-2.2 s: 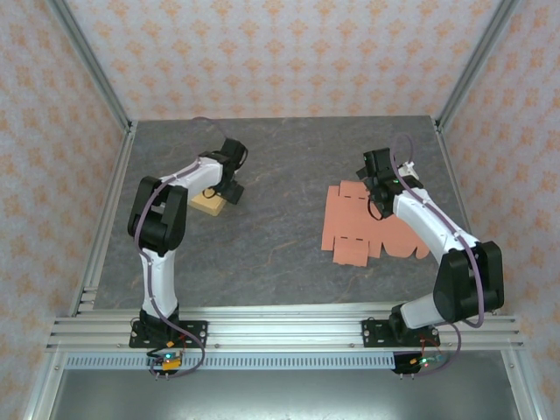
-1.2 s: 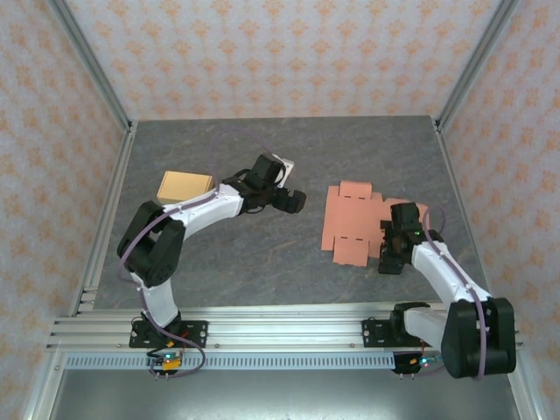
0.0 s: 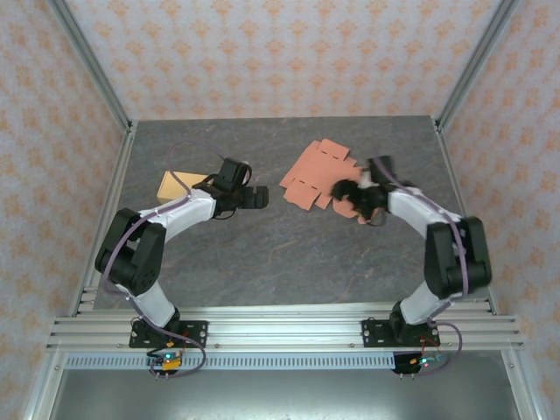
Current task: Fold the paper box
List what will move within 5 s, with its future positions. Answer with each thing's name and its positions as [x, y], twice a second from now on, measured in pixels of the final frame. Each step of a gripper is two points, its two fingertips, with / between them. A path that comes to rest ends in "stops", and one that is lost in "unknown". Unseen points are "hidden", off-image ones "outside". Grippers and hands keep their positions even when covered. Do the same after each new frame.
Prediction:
salmon-pink paper box blank: [333, 179] [333, 179] [325, 174] [318, 168] [318, 168] [305, 161] [308, 170] [310, 178] [297, 184] stops
robot's left gripper: [233, 195]/[262, 196] [234, 192]/[263, 192] [232, 196]/[261, 195] [238, 178]/[266, 186] [234, 178]/[263, 186] [233, 179]/[261, 187] [257, 174]/[276, 201] [261, 182]/[280, 207] [244, 191]/[269, 199] [233, 199]/[260, 199] [229, 199]/[257, 197]
robot's right gripper: [331, 197]/[350, 209] [371, 193]/[383, 211] [367, 188]/[371, 195] [365, 173]/[370, 185] [363, 175]/[367, 187] [348, 175]/[348, 175] [350, 142]/[350, 142] [328, 142]/[328, 142] [311, 137]/[322, 155] [327, 214]/[338, 228] [307, 202]/[313, 216]

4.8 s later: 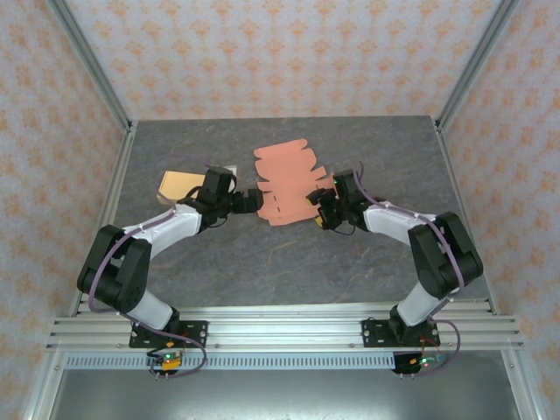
salmon-pink paper box blank: [295, 185] [295, 185] [295, 185] [291, 182] [294, 177] [309, 198] [327, 231] [326, 231] [322, 227] [319, 228] [318, 214]
robot's left gripper: [231, 199]/[258, 197] [226, 199]/[254, 197] [225, 199]/[254, 197] [224, 198]/[252, 196] [211, 172]/[241, 168] [223, 175]/[251, 172] [257, 201]/[281, 208] [272, 205]/[293, 214] [271, 202]/[292, 208] [279, 202]/[281, 202] [277, 191]/[279, 191]
robot's right gripper: [308, 202]/[316, 217] [305, 204]/[311, 219] [304, 208]/[307, 220] [309, 211]/[309, 211] [326, 169]/[326, 169] [345, 177]/[345, 177] [327, 189]/[327, 189] [325, 188]/[325, 188] [323, 184]/[323, 184] [323, 189]/[323, 189] [330, 154]/[352, 158]

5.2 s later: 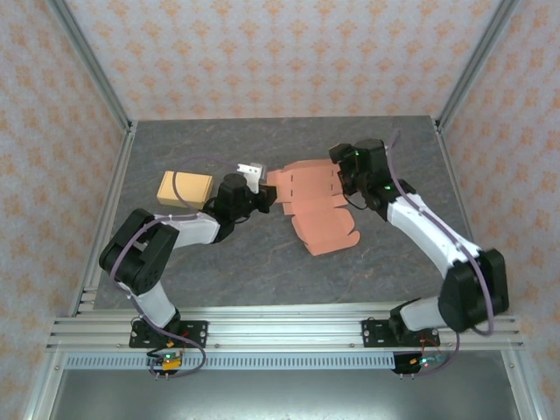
salmon-pink paper box blank: [317, 204] [315, 210] [313, 209] [311, 212] [311, 212] [315, 212] [316, 214] [319, 208] [322, 201] [325, 198] [328, 194]
robot's left gripper: [275, 188]/[277, 188] [275, 190]/[276, 191] [269, 189]/[274, 190] [259, 189]/[270, 191] [261, 198]/[272, 194] [264, 194]/[265, 194] [271, 190]/[271, 190] [242, 188]/[262, 188] [242, 201]/[260, 200] [254, 198]/[271, 200] [271, 192]/[286, 197]
robot's right gripper: [333, 153]/[341, 172] [315, 154]/[314, 175] [314, 163]/[314, 163] [313, 164]/[313, 179] [312, 165]/[313, 180] [308, 160]/[309, 186] [305, 167]/[306, 174] [307, 174]/[307, 174] [303, 160]/[303, 160] [302, 173]/[302, 173] [307, 171]/[307, 171]

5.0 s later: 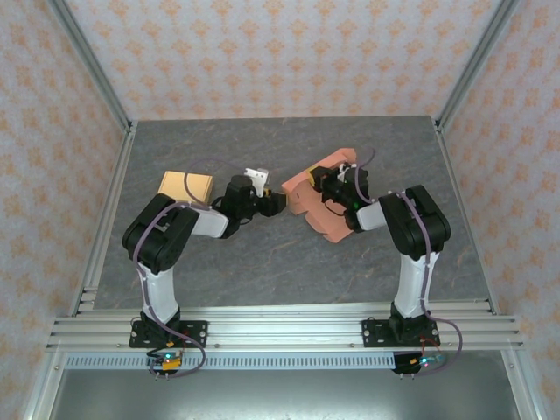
salmon-pink paper box blank: [328, 194] [325, 194] [321, 197] stops
robot's left gripper: [272, 192]/[286, 197] [293, 196]/[305, 202] [282, 196]/[294, 199] [271, 198]/[287, 205] [260, 208]/[276, 214] [280, 193]/[292, 198] [273, 205]/[290, 213] [267, 205]/[278, 210] [277, 200]/[285, 204] [278, 201]/[289, 207] [282, 197]/[294, 201]
robot's right gripper: [307, 171]/[307, 171] [306, 170]/[306, 170] [296, 174]/[296, 174] [296, 175]/[296, 175] [297, 175]/[297, 175] [296, 174]/[296, 174] [294, 175]/[294, 175] [292, 175]/[292, 176] [292, 176]/[292, 176] [291, 177]/[291, 177] [295, 175]/[295, 175]

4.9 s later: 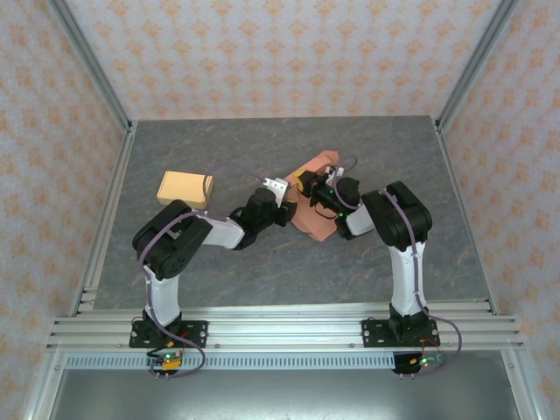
salmon-pink paper box blank: [318, 196] [319, 200] [319, 204] [317, 209] [315, 218] [313, 227] [309, 233] [302, 233] [296, 234] stops
robot's left gripper: [281, 197]/[293, 202] [280, 193]/[288, 195] [281, 193]/[286, 194] [277, 187]/[282, 190] [291, 188]/[295, 192] [294, 196]/[297, 200] [292, 205]/[296, 209] [274, 201]/[283, 207] [276, 204]/[286, 210] [278, 201]/[285, 205] [282, 201]/[283, 202]
robot's right gripper: [294, 175]/[294, 175] [293, 181]/[293, 181] [302, 183]/[301, 191] [330, 161]/[338, 168] [327, 178]/[342, 178] [318, 186]/[333, 182] [317, 209]/[328, 207] [307, 208]/[315, 207] stops

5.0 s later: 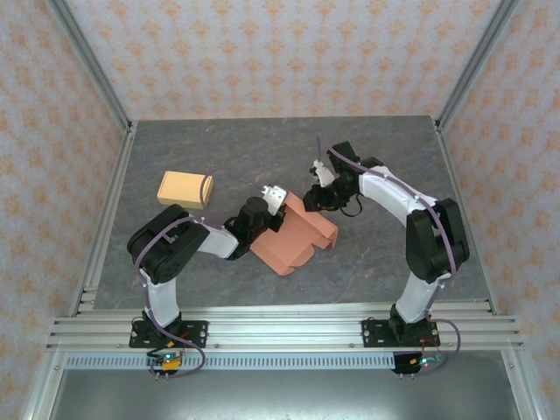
salmon-pink paper box blank: [293, 231] [287, 224] [286, 217] [291, 210] [296, 203] [301, 200] [305, 200] [300, 191] [295, 197] [298, 197] [304, 195]
robot's left gripper: [282, 201]/[283, 202] [280, 203]/[281, 203] [262, 189]/[263, 189] [267, 187]/[268, 187] [267, 185]/[268, 185] [274, 184]/[275, 184] [280, 187]/[281, 186] [271, 183]/[272, 182] [261, 188]/[262, 187] [265, 189]/[266, 189] [269, 190]/[269, 190]
robot's right gripper: [305, 210]/[312, 209] [308, 202]/[319, 203] [335, 186]/[349, 184] [312, 198]/[318, 193] [308, 184]/[318, 179] [323, 169]/[329, 168] [331, 170]/[333, 170] [327, 170]/[344, 168] [320, 171]/[336, 164] [308, 174]/[314, 170] [312, 164]/[319, 163]

